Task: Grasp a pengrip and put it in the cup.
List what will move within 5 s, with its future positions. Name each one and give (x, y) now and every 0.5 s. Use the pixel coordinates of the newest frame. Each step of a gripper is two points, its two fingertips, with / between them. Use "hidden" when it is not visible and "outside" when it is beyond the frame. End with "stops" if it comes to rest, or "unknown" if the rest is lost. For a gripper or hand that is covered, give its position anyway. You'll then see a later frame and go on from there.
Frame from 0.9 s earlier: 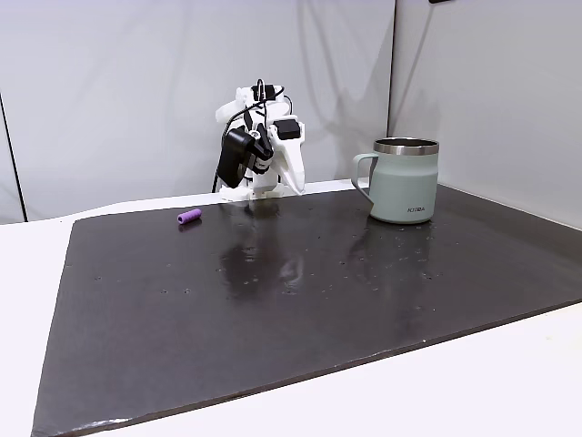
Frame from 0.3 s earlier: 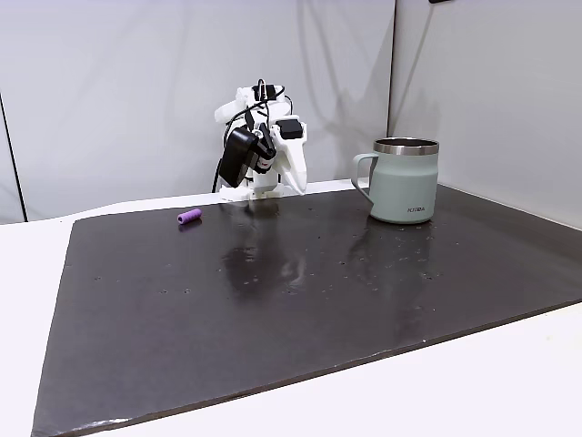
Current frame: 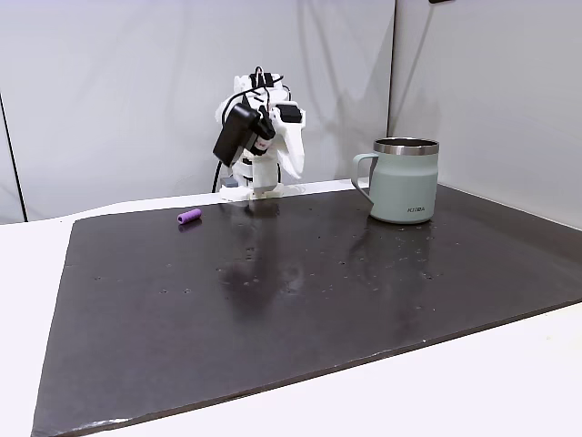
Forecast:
purple pen grip: (189, 217) (189, 217) (189, 217) (189, 217) (189, 217) (189, 217) (189, 217) (189, 216) (189, 216) (213, 182) (272, 129)
white robot gripper: (297, 178)/(301, 176) (262, 121)/(266, 120) (221, 111)/(226, 111) (186, 147)/(201, 149) (177, 187)/(193, 189) (176, 201)/(192, 204) (175, 215)/(191, 219) (175, 220)/(188, 224) (176, 220)/(185, 223) (202, 184)/(207, 186) (262, 133)/(267, 129)

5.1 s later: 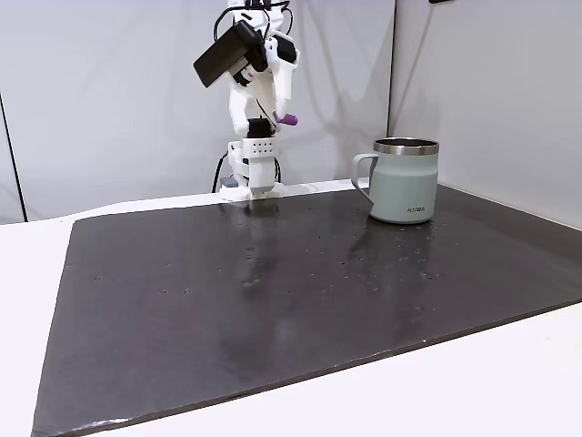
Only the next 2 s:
purple pen grip: (286, 118) (344, 118) (391, 117) hidden hidden
white robot gripper: (276, 123)/(281, 117) (337, 123)/(344, 117) (388, 124)/(397, 117) (395, 127)/(414, 116) (399, 129)/(425, 115)

